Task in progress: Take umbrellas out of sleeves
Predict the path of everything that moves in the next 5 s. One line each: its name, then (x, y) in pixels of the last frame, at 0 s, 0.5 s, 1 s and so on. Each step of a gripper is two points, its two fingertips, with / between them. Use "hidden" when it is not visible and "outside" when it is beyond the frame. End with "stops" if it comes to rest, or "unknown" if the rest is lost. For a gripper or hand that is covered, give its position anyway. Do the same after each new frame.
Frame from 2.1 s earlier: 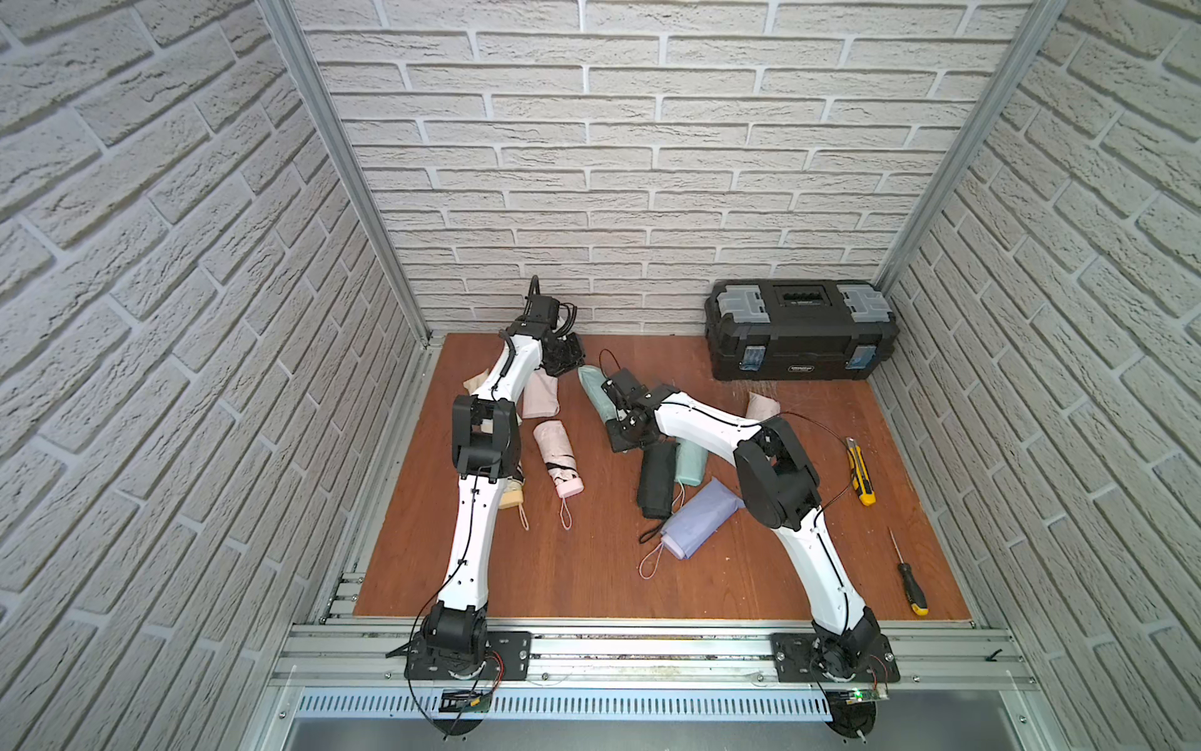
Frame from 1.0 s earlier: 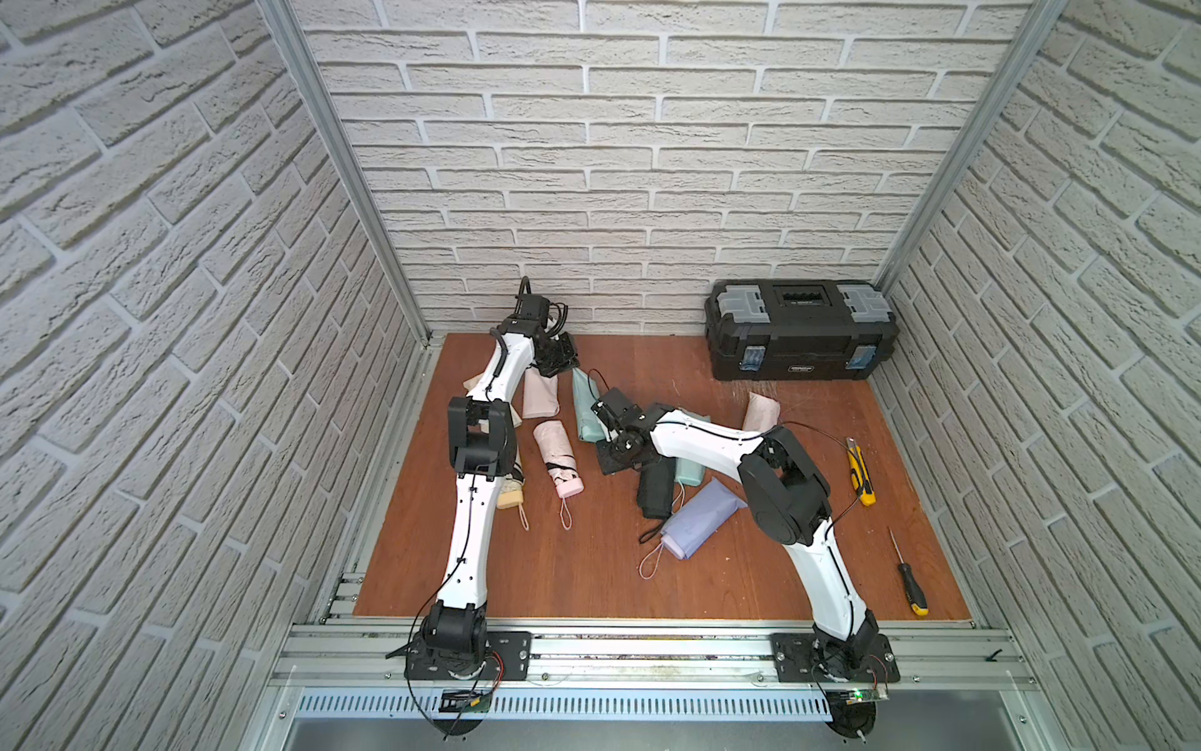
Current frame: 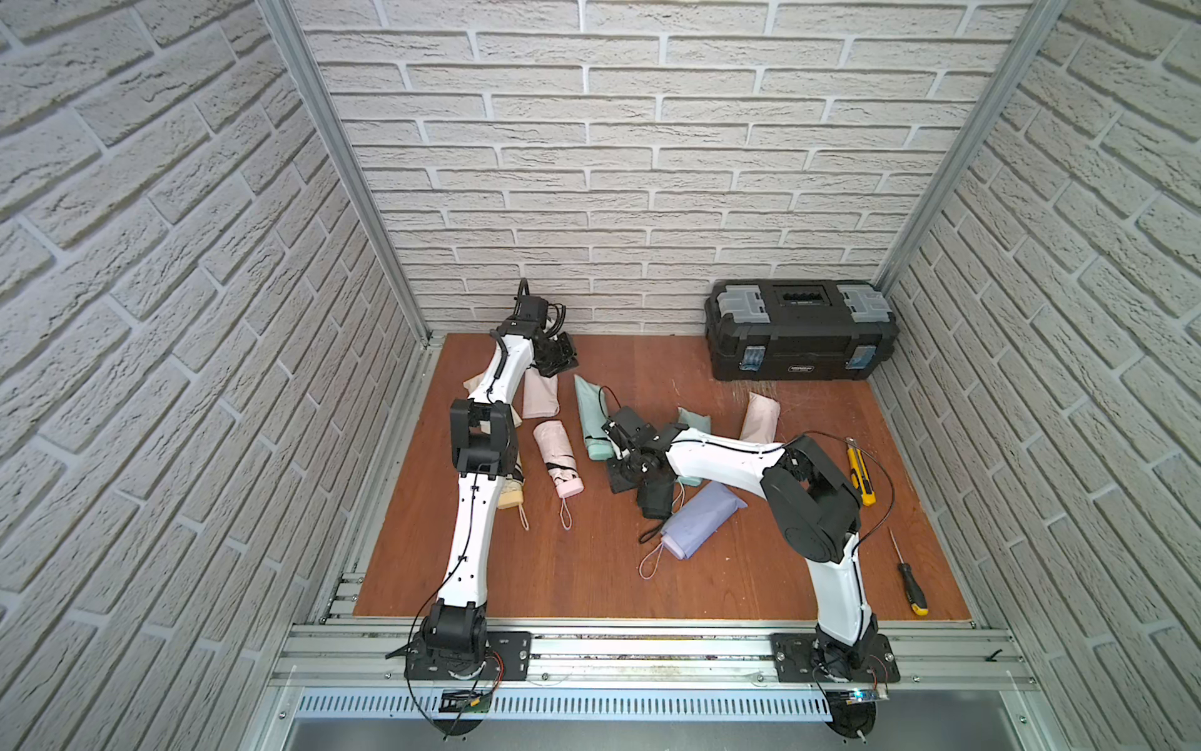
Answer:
mint green umbrella sleeve: (593, 415) (602, 428) (602, 428) (602, 428) (602, 428) (600, 422) (598, 415) (597, 411) (580, 392) (585, 379) (587, 382)
mint green folded umbrella: (597, 426) (602, 445) (602, 445) (602, 445) (602, 445) (601, 438) (599, 431) (600, 430) (612, 460) stops
robot's left gripper: (577, 363)/(577, 363) (567, 357)/(574, 352) (574, 385)/(595, 376) (582, 389)/(605, 380) (597, 393)/(598, 393) (594, 371)/(594, 371) (582, 373)/(583, 373) (582, 377)/(583, 377) (567, 358)/(567, 358) (574, 342)/(574, 341) (571, 347)/(586, 337)
robot's right gripper: (616, 480)/(617, 480) (619, 503)/(620, 502) (621, 502)/(622, 501) (620, 497)/(621, 497) (620, 497)/(621, 497) (618, 479)/(618, 478) (616, 478)/(616, 478) (620, 485)/(621, 485) (634, 520)/(634, 520) (629, 517)/(638, 513) (616, 493)/(640, 485)

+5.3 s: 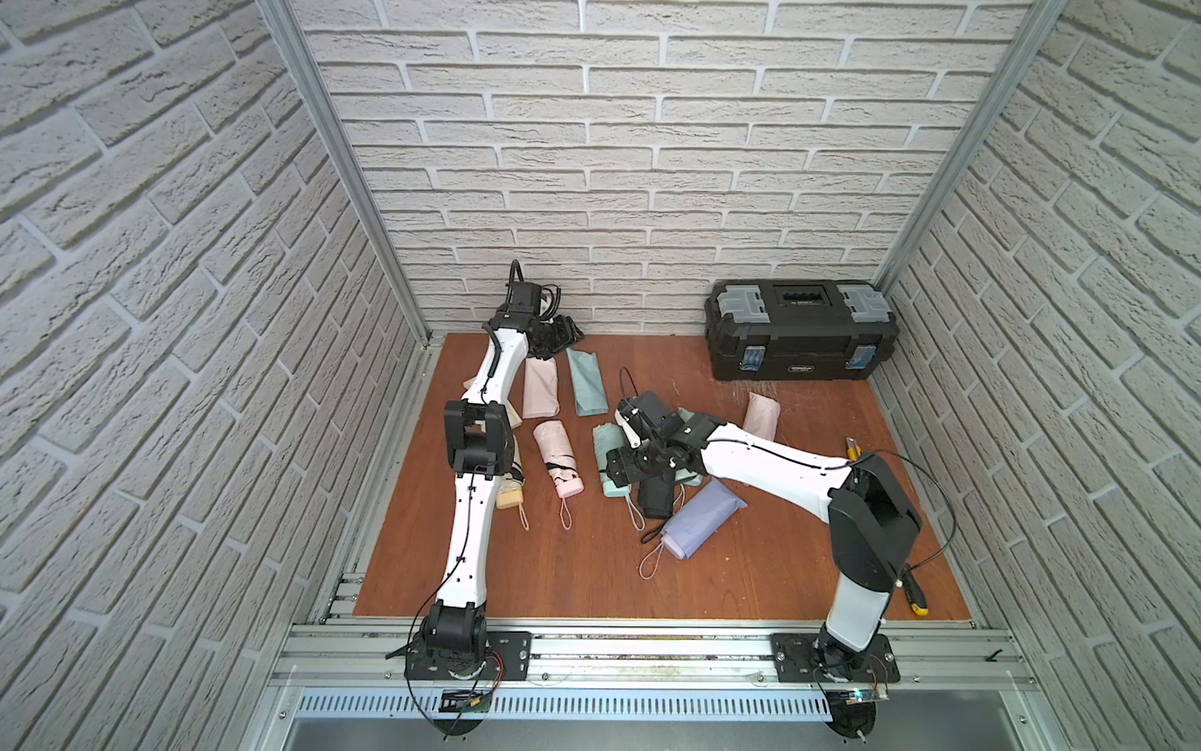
robot's left gripper: (566, 347)/(584, 336) (548, 377)/(569, 365) (557, 396)/(579, 387) (564, 401)/(585, 391) (569, 407)/(589, 396) (555, 405)/(574, 393) stops
robot's right gripper: (608, 473)/(641, 462) (600, 468)/(629, 459) (587, 458)/(613, 451) (597, 472)/(623, 467) (622, 476)/(653, 470) (599, 478)/(626, 471) (587, 465)/(610, 462) (603, 464)/(636, 459) (659, 461)/(691, 461) (678, 456)/(707, 458) (707, 460)/(737, 463)

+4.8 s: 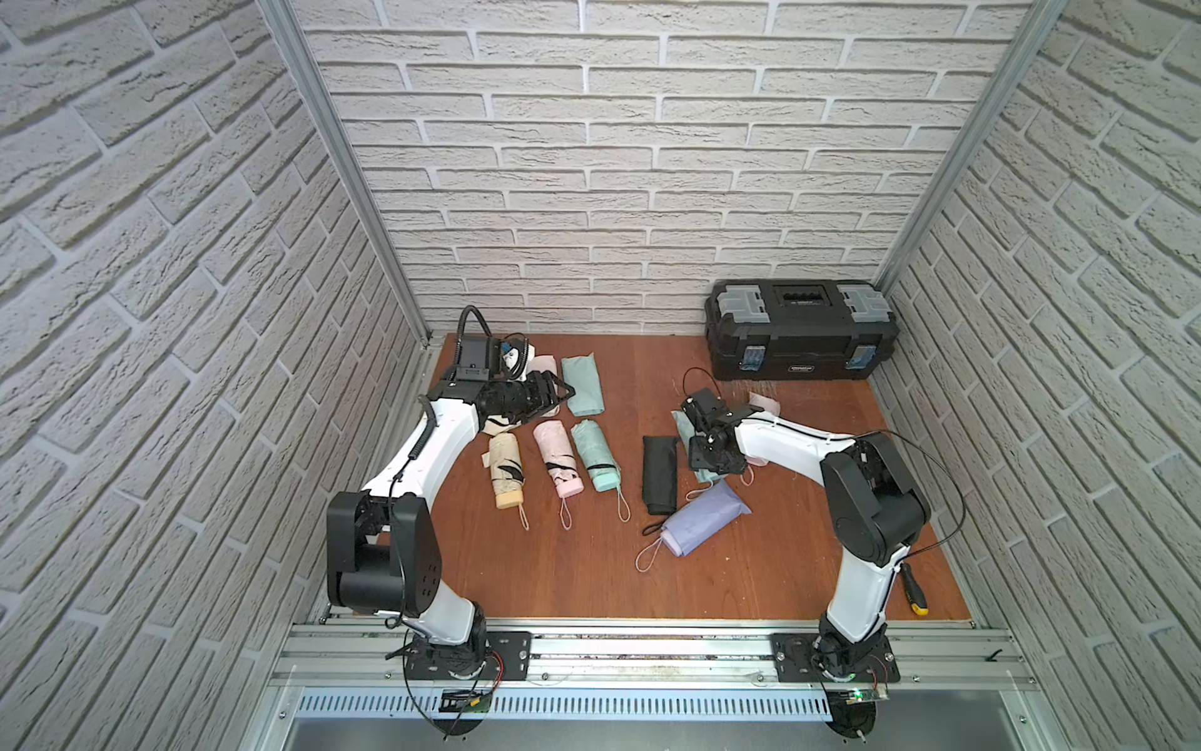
lavender sleeved umbrella: (702, 518) (702, 518) (705, 520) (725, 528) (765, 512) stops
robot's left gripper: (554, 405)/(573, 393) (580, 420)/(602, 413) (602, 412)/(625, 408) (586, 417)/(609, 412) (600, 407)/(623, 403) (603, 410)/(625, 406) (597, 405)/(620, 402) (598, 405)/(621, 401) (612, 416)/(635, 412) (638, 435)/(660, 428) (639, 441)/(659, 426)
robot's right gripper: (699, 461)/(728, 464) (706, 457)/(738, 460) (633, 520)/(659, 512) (645, 546)/(671, 539) (702, 530)/(730, 529) (669, 536)/(693, 529) (659, 541)/(682, 534) (674, 541)/(675, 541) (692, 530)/(692, 530) stops

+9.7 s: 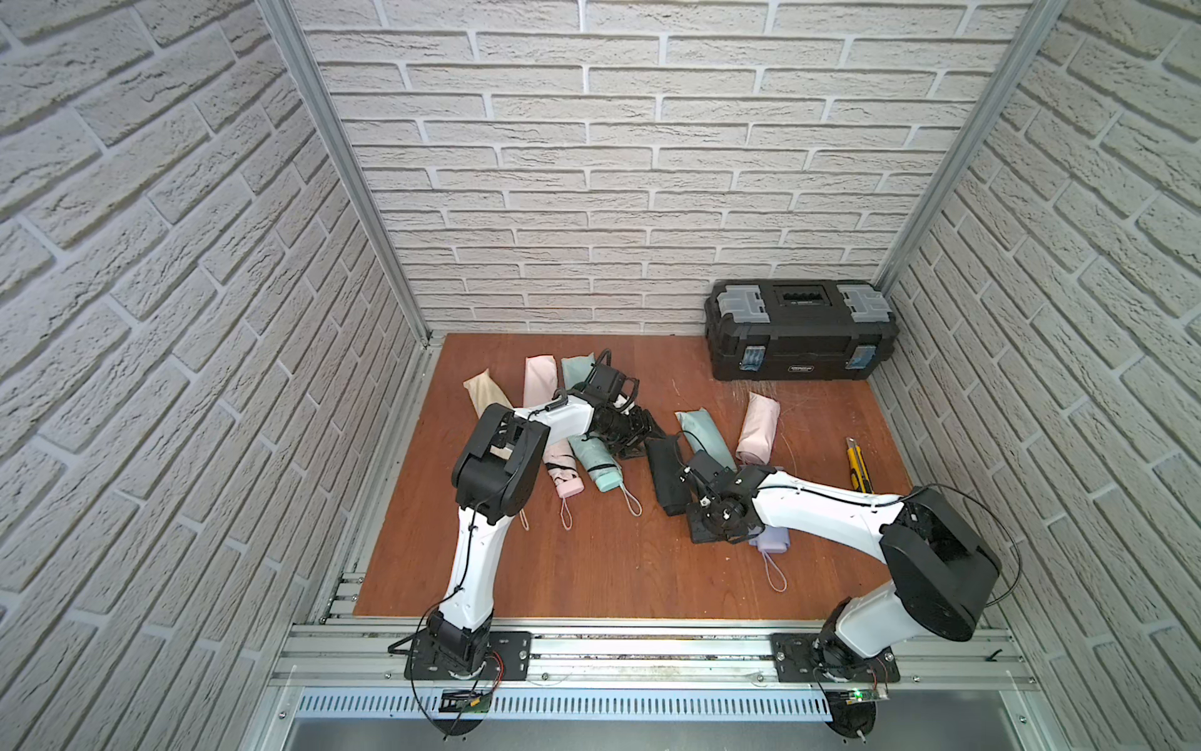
black umbrella sleeve: (668, 475) (668, 475) (666, 475) (659, 461) (654, 448) stops
robot's left gripper: (647, 453)/(665, 437) (655, 446)/(663, 438) (655, 443)/(656, 443) (642, 430)/(642, 429) (633, 416)/(634, 415) stops
robot's right gripper: (703, 531)/(703, 531) (700, 532)/(701, 532) (698, 528)/(698, 528) (694, 518)/(695, 518) (695, 515)/(695, 515) (694, 518)/(698, 518) (659, 482)/(679, 477) (652, 452)/(676, 448) (649, 424)/(668, 424) (663, 448)/(680, 447) (659, 483)/(681, 479)

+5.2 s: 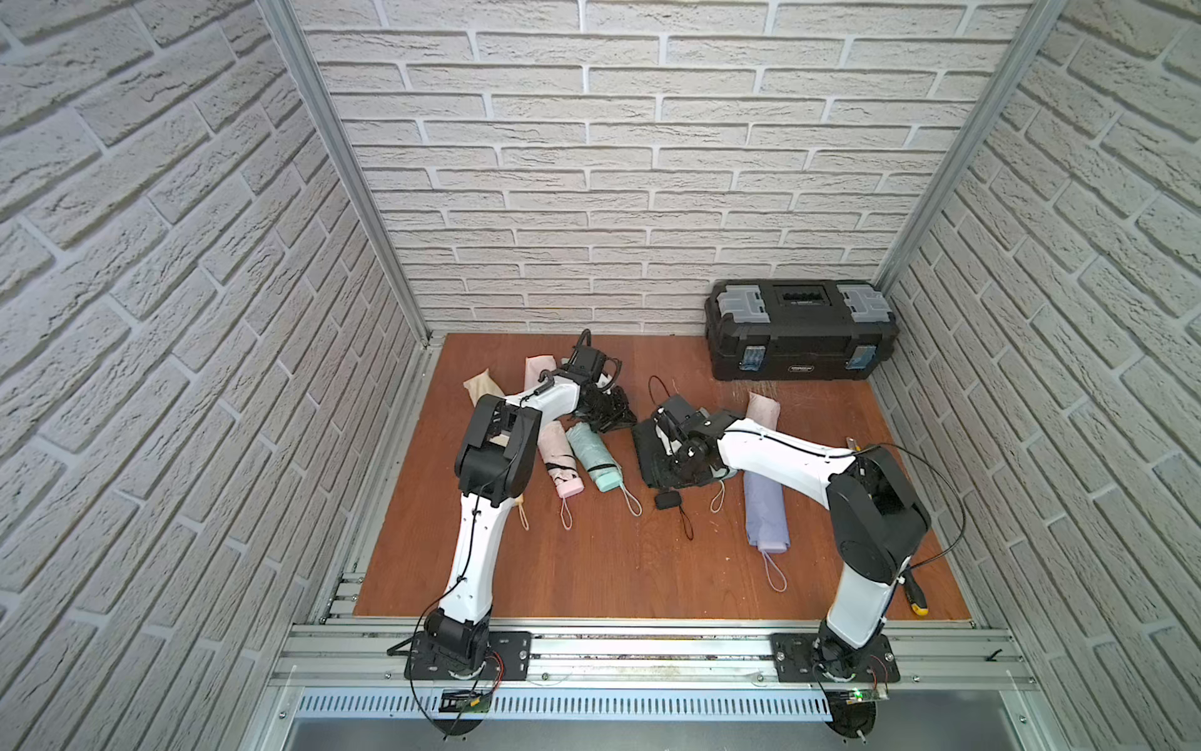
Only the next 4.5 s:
black folded umbrella: (661, 471) (661, 473) (662, 473) (664, 483) (666, 492) (668, 498) (665, 495) (664, 492) (663, 484) (661, 478)
robot's left gripper: (632, 425)/(636, 421) (636, 429)/(637, 429) (636, 429)/(636, 429) (634, 425)/(635, 424) (633, 421)/(633, 421) (633, 413)/(633, 412) (631, 409)/(631, 409) (642, 418)/(642, 418) (653, 441)/(653, 440) (651, 436)/(652, 435)
robot's right gripper: (655, 484)/(678, 480) (653, 492)/(671, 488) (663, 490)/(671, 488) (667, 493)/(668, 493) (671, 511)/(672, 511) (667, 517)/(683, 513) (690, 545)/(707, 539) (672, 539)/(683, 535) (667, 517)/(678, 515) (667, 508)/(677, 505)

